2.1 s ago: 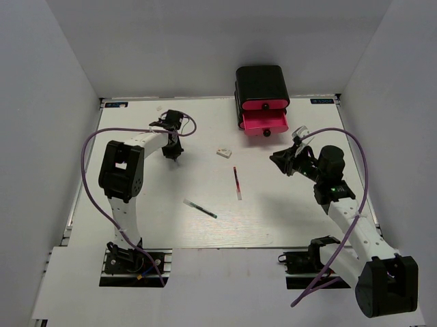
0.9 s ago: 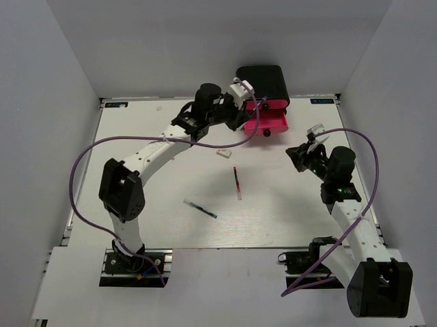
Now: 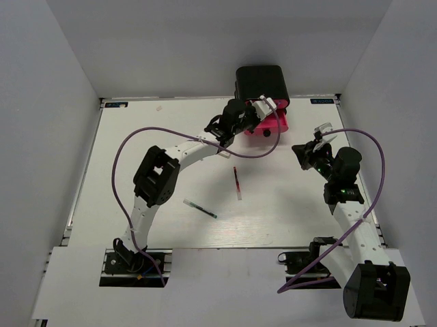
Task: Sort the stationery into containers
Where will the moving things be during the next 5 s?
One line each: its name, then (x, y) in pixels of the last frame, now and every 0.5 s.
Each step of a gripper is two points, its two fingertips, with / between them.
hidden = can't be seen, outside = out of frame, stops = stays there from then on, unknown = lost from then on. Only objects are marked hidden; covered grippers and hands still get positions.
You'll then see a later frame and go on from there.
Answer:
red pen: (237, 183) (237, 183) (237, 183) (237, 183) (237, 183) (237, 183) (238, 179) (239, 173) (249, 149) hidden hidden
robot's left gripper: (263, 115)/(264, 116) (260, 116)/(261, 118) (258, 111)/(263, 118) (233, 97)/(252, 109) (169, 174)/(191, 171) (163, 216)/(178, 201) (166, 222)/(181, 206) (174, 222)/(189, 205) (178, 224)/(193, 207) stops
robot's right gripper: (293, 146)/(293, 146) (292, 147)/(292, 147) (293, 147)/(294, 147) (277, 158)/(279, 156) (244, 178)/(247, 174) (236, 182)/(243, 177) (233, 179)/(241, 174) (236, 179)/(237, 178) (240, 131)/(241, 129) (252, 117)/(252, 116) (255, 117)/(255, 116)

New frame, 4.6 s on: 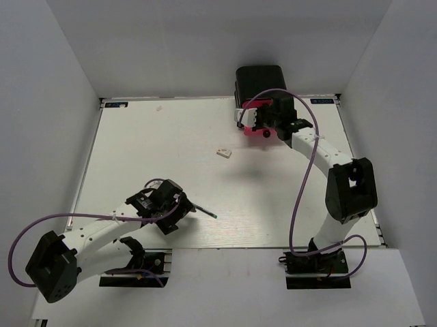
green pen: (201, 208) (201, 208) (201, 208) (201, 208) (201, 208) (202, 207) (220, 178) hidden hidden hidden hidden
robot's left gripper: (178, 226)/(194, 211) (179, 225)/(195, 210) (179, 225)/(195, 210) (189, 219)/(201, 208) (195, 216)/(204, 207) (202, 209)/(204, 207) (238, 149)/(239, 150) (251, 130)/(252, 132) (261, 111)/(262, 113) (261, 115)/(262, 116) (258, 109)/(262, 117)
robot's right gripper: (254, 113)/(254, 111) (255, 120)/(255, 119) (260, 121)/(260, 113) (264, 139)/(264, 139) (265, 166)/(265, 166) (267, 165)/(269, 162) (279, 156)/(279, 156) (293, 149)/(293, 149) (295, 149)/(295, 149) (297, 149)/(297, 149) (299, 150)/(299, 149)

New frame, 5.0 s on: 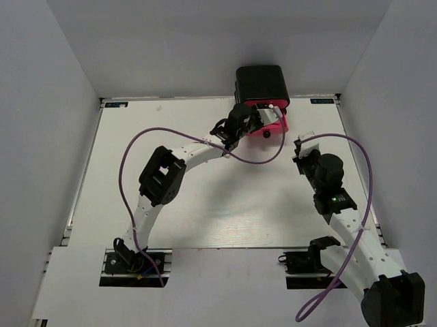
pink middle drawer: (265, 122) (265, 122) (265, 122) (265, 122) (265, 122) (264, 117) (263, 112) stops
robot's left gripper: (258, 109)/(262, 117) (228, 116)/(229, 116) (185, 167)/(200, 176) (181, 164)/(201, 176) (182, 165)/(201, 177) stops
robot's right gripper: (299, 150)/(299, 149) (277, 161)/(277, 161) (264, 139)/(264, 139) (270, 146)/(270, 146) (272, 135)/(272, 135) (271, 123)/(271, 123) (269, 117)/(269, 117) (270, 114)/(270, 114) (269, 134)/(277, 125) (262, 132)/(271, 128) (256, 133)/(265, 134)

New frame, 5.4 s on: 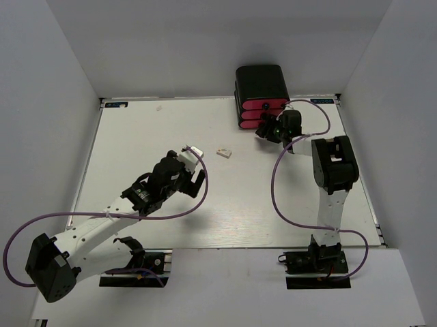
robot's left gripper: (181, 168)/(201, 181) (182, 168)/(201, 181) (183, 170)/(202, 183) (183, 171)/(202, 184) (183, 171)/(202, 184) (184, 172)/(202, 185) (184, 172)/(202, 185) (184, 171)/(202, 185) (184, 172)/(202, 185) (185, 172)/(204, 185) (201, 171)/(220, 180)
robot's right gripper: (257, 132)/(265, 134) (258, 128)/(265, 132) (262, 128)/(264, 129) (263, 131)/(268, 134) (263, 121)/(269, 125) (266, 122)/(268, 124) (265, 122)/(269, 125) (264, 122)/(268, 125) (264, 122)/(267, 124) (265, 130)/(268, 132) (263, 136)/(272, 143)

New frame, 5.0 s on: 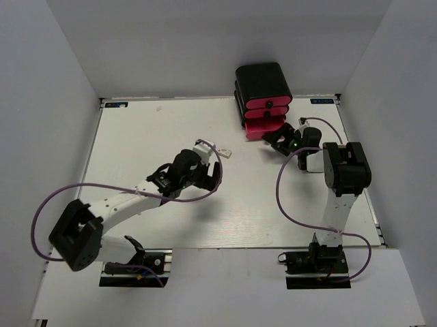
white eraser: (224, 153) hidden hidden hidden hidden (258, 121) (258, 126) (259, 122) (261, 121) (260, 129) (260, 129)
robot's left gripper: (201, 171)/(220, 180) (218, 157)/(237, 163) (213, 147)/(231, 153) (218, 149)/(231, 154) (232, 145)/(243, 147) (252, 118)/(263, 115) (253, 124)/(264, 120) (254, 120)/(265, 116) (253, 118)/(265, 113) (250, 121)/(262, 116) (195, 138)/(211, 140)
robot's right gripper: (263, 136)/(272, 144) (269, 149)/(280, 152) (278, 147)/(293, 143) (285, 148)/(301, 145) (296, 147)/(300, 146) (300, 146)/(300, 146) (301, 146)/(301, 146) (302, 146)/(302, 146) (301, 148)/(301, 148) (297, 152)/(302, 150) (284, 151)/(287, 150)

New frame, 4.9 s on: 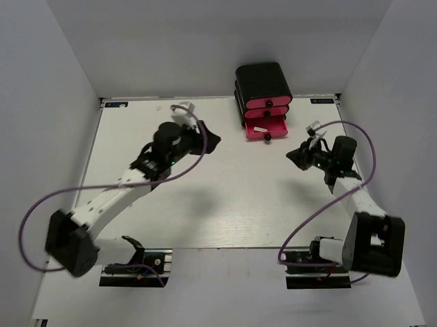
pink bottom drawer: (266, 127) (266, 127) (266, 127) (266, 127) (265, 123) (264, 122) (264, 122) (264, 121) stops
robot's left gripper: (207, 137)/(220, 138) (150, 168)/(173, 173) stops
robot's right gripper: (286, 154)/(287, 153) (276, 145)/(276, 145) (272, 147)/(272, 147) (268, 143)/(269, 143) (265, 134)/(266, 135) (263, 129)/(264, 129) (266, 136)/(266, 136) (267, 133)/(268, 133) (267, 130)/(268, 130) (268, 127)/(269, 127) (272, 135)/(283, 138)

